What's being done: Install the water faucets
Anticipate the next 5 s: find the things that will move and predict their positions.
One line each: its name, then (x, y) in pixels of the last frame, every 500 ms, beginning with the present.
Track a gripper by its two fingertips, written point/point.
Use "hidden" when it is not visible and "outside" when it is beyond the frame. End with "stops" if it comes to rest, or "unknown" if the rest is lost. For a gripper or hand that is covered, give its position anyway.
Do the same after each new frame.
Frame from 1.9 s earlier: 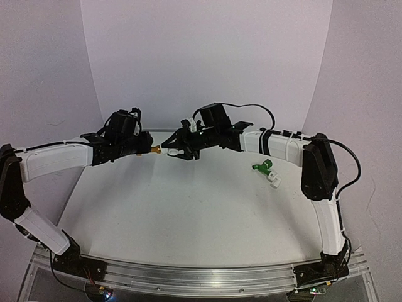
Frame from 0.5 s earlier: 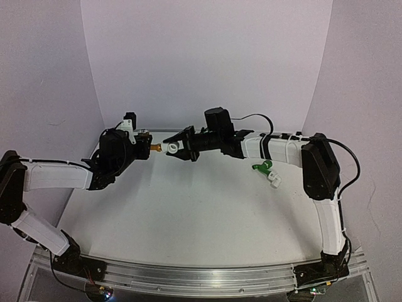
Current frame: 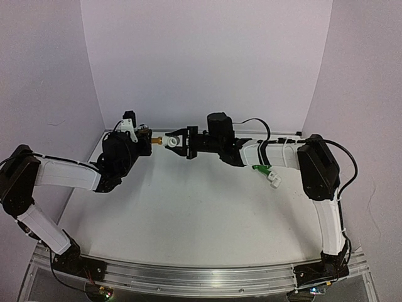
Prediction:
orange faucet: (151, 140) (158, 143) (156, 147) (146, 152) (125, 158) (135, 165) (110, 149) (115, 150) (134, 160) (162, 180) (145, 175)
white pipe elbow fitting: (171, 141) (177, 145) (166, 151) (142, 158) hidden hidden (127, 156) (127, 157) (134, 167) (162, 195) (173, 206)
left gripper: (151, 132)/(148, 129) (157, 135)/(154, 132) (154, 140)/(151, 135) (143, 146)/(139, 141) (125, 151)/(121, 148) (137, 160)/(134, 156) (112, 144)/(113, 141) (114, 147)/(118, 143) (131, 157)/(135, 153) (159, 175)/(162, 171) (146, 169)/(144, 165)
right gripper: (165, 134)/(165, 147) (168, 136)/(168, 151) (177, 145)/(178, 160) (188, 160)/(192, 172) (188, 170)/(187, 173) (186, 175)/(186, 178) (181, 176)/(180, 179) (191, 172)/(190, 175) (197, 170)/(199, 174) (198, 170)/(203, 176) (179, 196)/(183, 204)

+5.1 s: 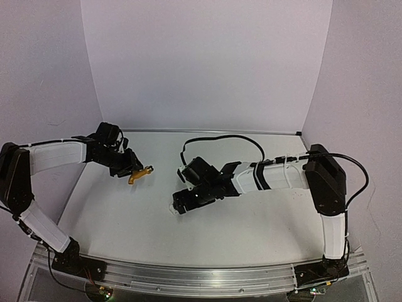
orange faucet: (140, 174) (134, 175) (135, 176) (136, 177) (136, 178) (141, 180) (149, 184) (168, 182) (169, 182) (166, 183) (165, 181)
white pipe elbow fitting: (177, 208) hidden hidden (185, 204) hidden hidden (202, 188) (202, 188) (203, 193) (208, 212) (214, 216)
left gripper: (143, 168)/(139, 164) (136, 169)/(134, 164) (136, 171)/(134, 165) (138, 172)/(136, 167) (138, 173)/(136, 168) (142, 175)/(141, 170) (152, 178)/(150, 173) (172, 176)/(170, 170) (173, 175)/(172, 168) (170, 176)/(168, 169) (169, 174)/(168, 167)
right gripper: (174, 203)/(178, 212) (167, 207)/(175, 219) (179, 213)/(188, 225) (186, 203)/(195, 216) (172, 206)/(180, 218) (185, 199)/(188, 208) (197, 188)/(196, 193) (200, 186)/(198, 192) (199, 191)/(203, 195) (202, 211)/(216, 213) (206, 214)/(222, 218)

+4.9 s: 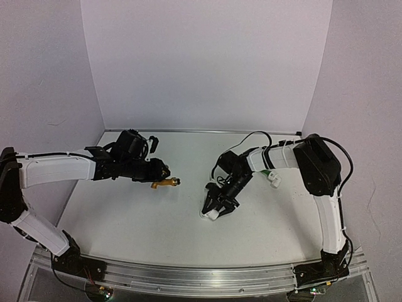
orange faucet: (165, 181) (165, 181) (163, 177) (161, 176) (156, 171) (154, 171) (155, 170) (161, 169) (166, 162) (178, 149) (192, 143)
white pipe elbow fitting: (210, 214) (224, 221) (221, 222) (221, 222) (221, 222) (222, 222) (223, 217) (222, 183) (218, 154) (214, 145) (219, 136)
left gripper: (169, 174)/(168, 167) (168, 174)/(167, 167) (166, 171)/(165, 164) (165, 168)/(163, 161) (159, 164)/(157, 157) (158, 164)/(156, 157) (159, 163)/(157, 157) (164, 162)/(162, 157) (169, 156)/(167, 152) (180, 143)/(178, 138) (193, 137)/(192, 132)
right gripper: (203, 213)/(218, 216) (215, 219)/(233, 222) (223, 208)/(242, 201) (214, 208)/(242, 205) (212, 214)/(239, 220) (213, 221)/(233, 227) (216, 214)/(230, 220) (216, 182)/(224, 188) (212, 155)/(215, 160) (209, 144)/(210, 150) (215, 132)/(214, 140)

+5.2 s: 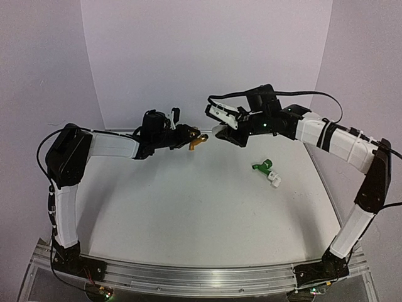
orange faucet: (198, 140) (207, 146) (213, 150) (214, 151) (215, 150) (215, 150) (215, 150) (213, 149) (211, 148) stops
white pipe elbow fitting: (221, 132) (226, 140) (229, 145) (231, 147) (231, 146) (232, 145) (231, 145) (228, 145) (226, 146) stops
left gripper: (199, 135)/(198, 129) (205, 140)/(205, 133) (211, 144)/(210, 137) (213, 145)/(213, 138) (214, 144)/(214, 137) (215, 143)/(214, 137) (215, 143)/(214, 136) (214, 142)/(213, 135) stops
right gripper: (218, 128)/(215, 136) (224, 133)/(222, 145) (228, 138)/(227, 153) (229, 139)/(229, 156) (230, 138)/(229, 154) (230, 138)/(228, 153) (229, 138)/(226, 152) (226, 139)/(223, 151) (224, 140)/(221, 150) (222, 141)/(219, 149) (221, 142)/(218, 149)

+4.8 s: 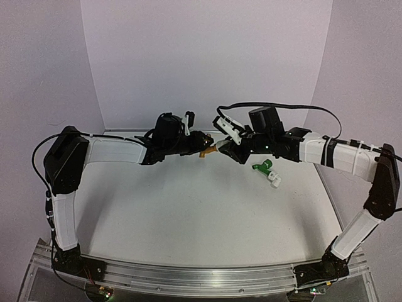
orange faucet: (209, 148) (208, 148) (206, 148) (205, 148) (204, 148) (204, 147) (203, 146) (202, 146) (202, 148) (201, 150) (199, 155)
left gripper: (212, 142)/(210, 136) (211, 142)/(209, 136) (210, 142)/(208, 136) (209, 142)/(207, 136) (208, 141)/(206, 136) (207, 140)/(205, 135) (206, 139)/(204, 134) (205, 139)/(203, 134) (204, 141)/(202, 136) (202, 144)/(201, 139) (199, 150)/(199, 144)
right gripper: (221, 142)/(218, 149) (220, 142)/(217, 148) (219, 142)/(216, 147) (217, 143)/(215, 147) (216, 141)/(214, 145) stops

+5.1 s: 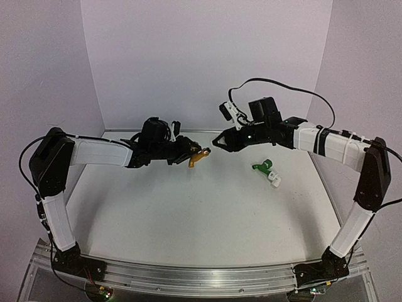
orange faucet: (199, 155) (194, 162) (192, 169) (189, 174) (187, 178) (185, 182) (184, 180) (183, 177) (182, 176) (182, 174) (180, 173)
white pipe elbow fitting: (221, 141) (220, 154) (211, 157) (203, 164) (201, 168) (198, 173) (197, 171) (195, 169) (195, 168) (193, 167) (192, 166)
left gripper: (199, 151)/(199, 145) (195, 158)/(197, 152) (194, 164)/(196, 158) (192, 169)/(194, 163) (190, 173)/(192, 167) (187, 177)/(190, 171) (187, 174)/(190, 168) (187, 172)/(189, 165) (185, 170)/(188, 164) (183, 168)/(186, 162) (182, 167)/(185, 161)
right gripper: (214, 140)/(212, 143) (217, 148)/(217, 162) (207, 151)/(211, 167) (198, 159)/(205, 171) (195, 163)/(204, 175) (192, 168)/(203, 179) (192, 166)/(201, 178) (191, 163)/(198, 176) (190, 161)/(196, 175) (190, 160)/(193, 174) (190, 159)/(190, 173)

